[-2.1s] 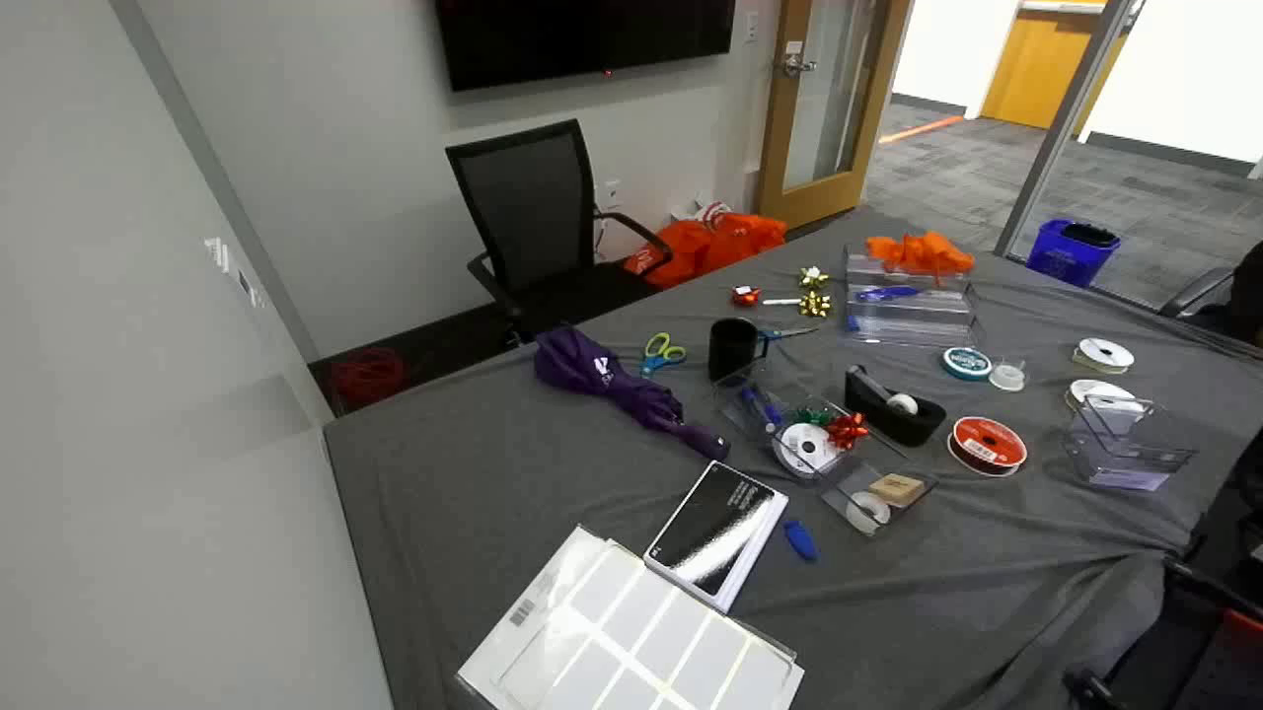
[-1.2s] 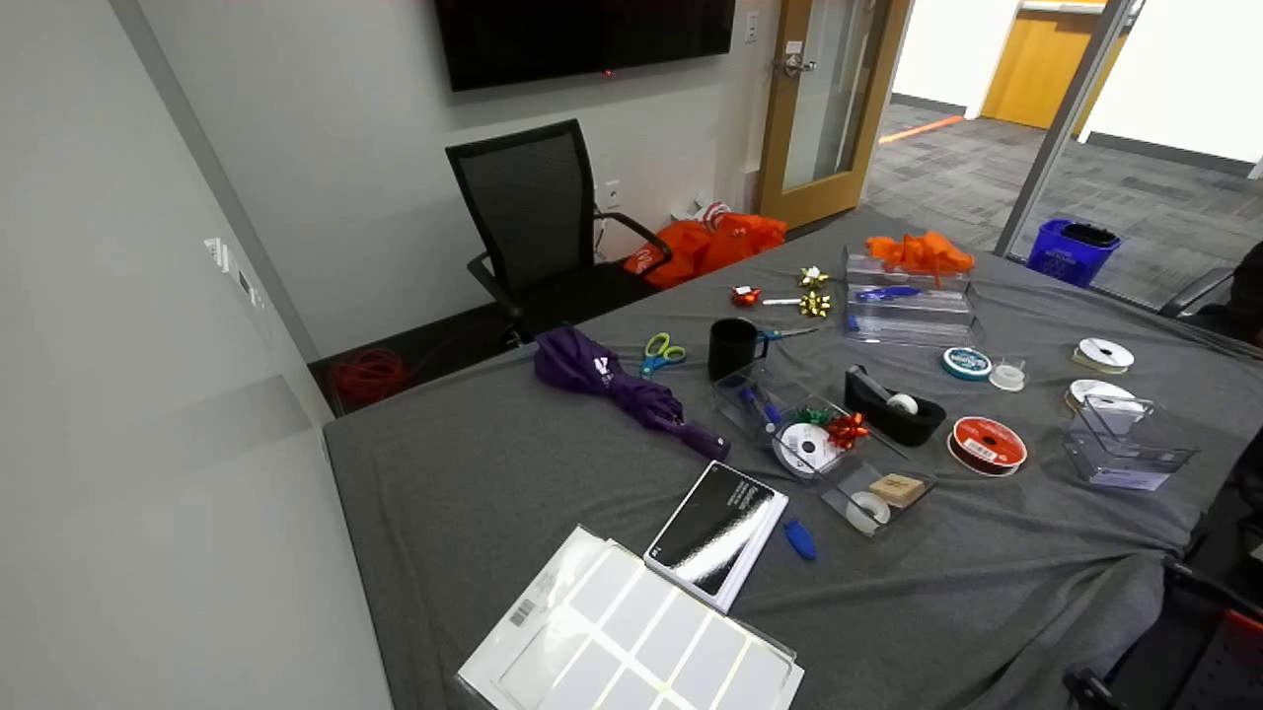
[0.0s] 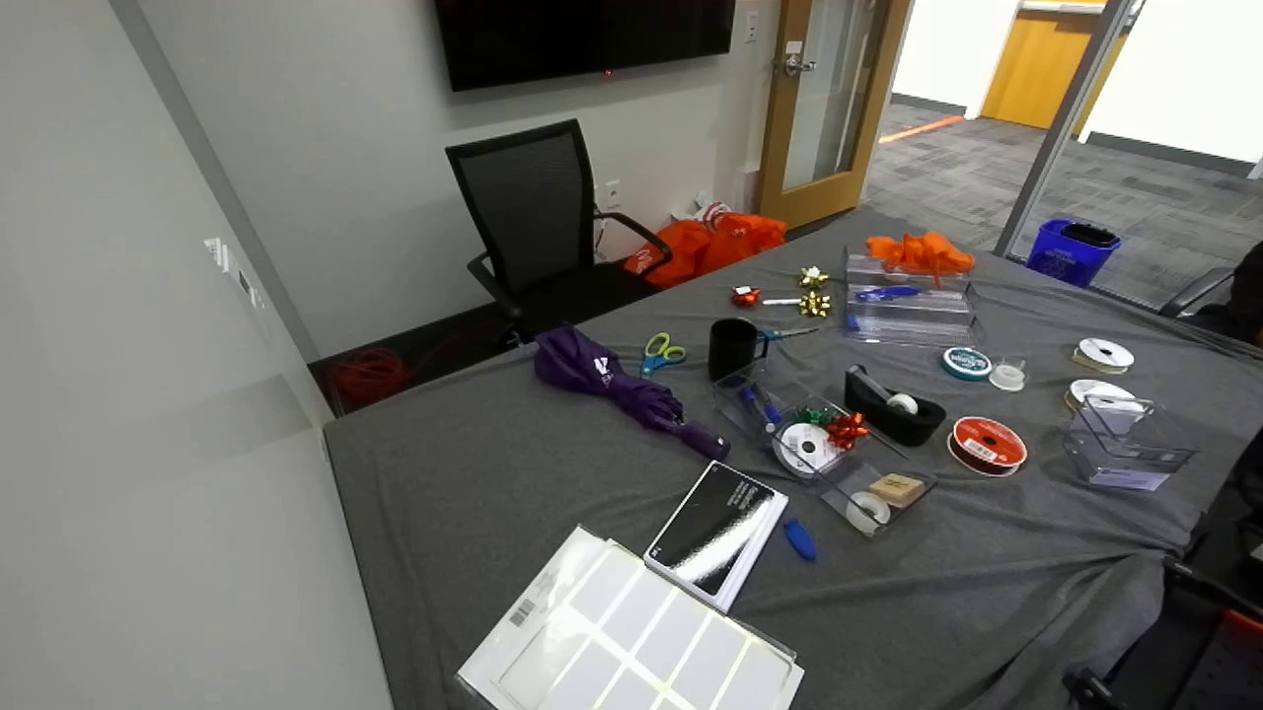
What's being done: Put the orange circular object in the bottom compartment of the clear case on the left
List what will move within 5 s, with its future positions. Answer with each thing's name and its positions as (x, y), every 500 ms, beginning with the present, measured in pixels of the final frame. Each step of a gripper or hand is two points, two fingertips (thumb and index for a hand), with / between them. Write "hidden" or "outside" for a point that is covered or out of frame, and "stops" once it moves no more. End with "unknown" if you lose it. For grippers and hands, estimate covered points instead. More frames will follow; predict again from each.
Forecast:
gripper: outside outside outside outside outside outside outside (1120, 247)/(1110, 267) (1123, 290)/(1113, 300) (1118, 294)/(1107, 302) (1075, 322)/(1060, 325)

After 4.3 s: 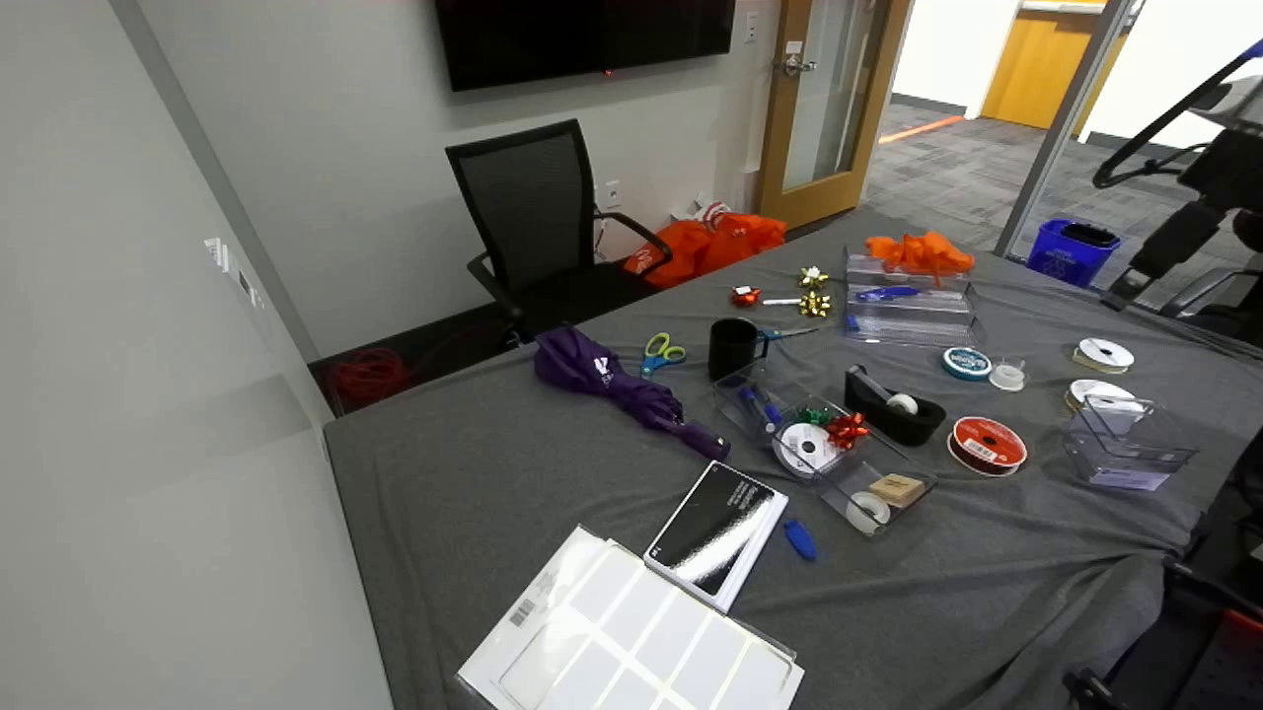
gripper: (1122, 293)/(1112, 303) (1091, 309)/(1078, 314) (1045, 343)/(1035, 346) (1054, 370)/(1048, 376) (1039, 383)/(1032, 389) (1022, 396)/(1017, 404) (1020, 397)/(1015, 405) (1007, 419)/(1003, 427) (1002, 429)/(996, 435) (994, 434)/(992, 436) (991, 429)/(991, 429)

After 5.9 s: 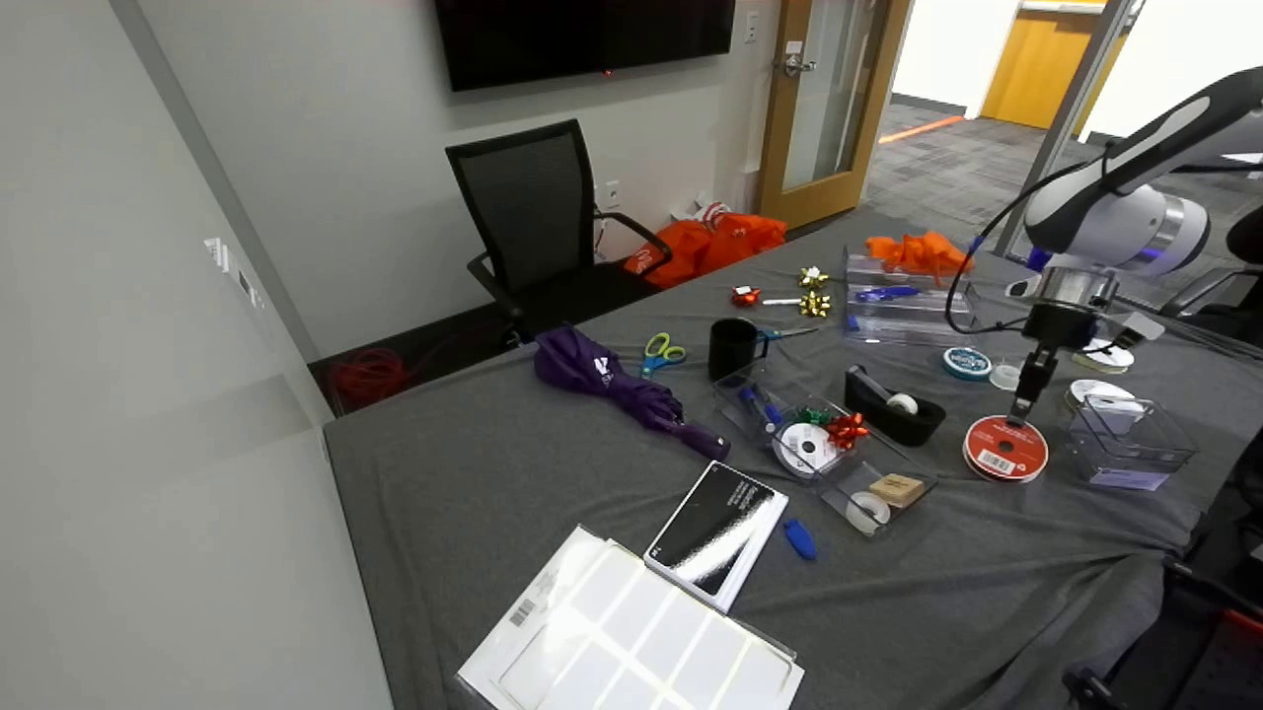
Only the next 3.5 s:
orange ribbon spool: (1004, 450) (1009, 432) (990, 414) (931, 419) (892, 451) (879, 474) (874, 485) (874, 485)
human hand: outside outside outside (1244, 177)/(1252, 192) (1235, 199)/(1245, 210) (1235, 201)/(1243, 211) outside outside
gripper: (1017, 424)/(1017, 424) (1032, 411)/(1032, 411) (1011, 380)/(1011, 380) (945, 391)/(945, 390) (901, 425)/(901, 425) (908, 436)/(897, 432) (930, 420)/(903, 411) (991, 398)/(971, 400)

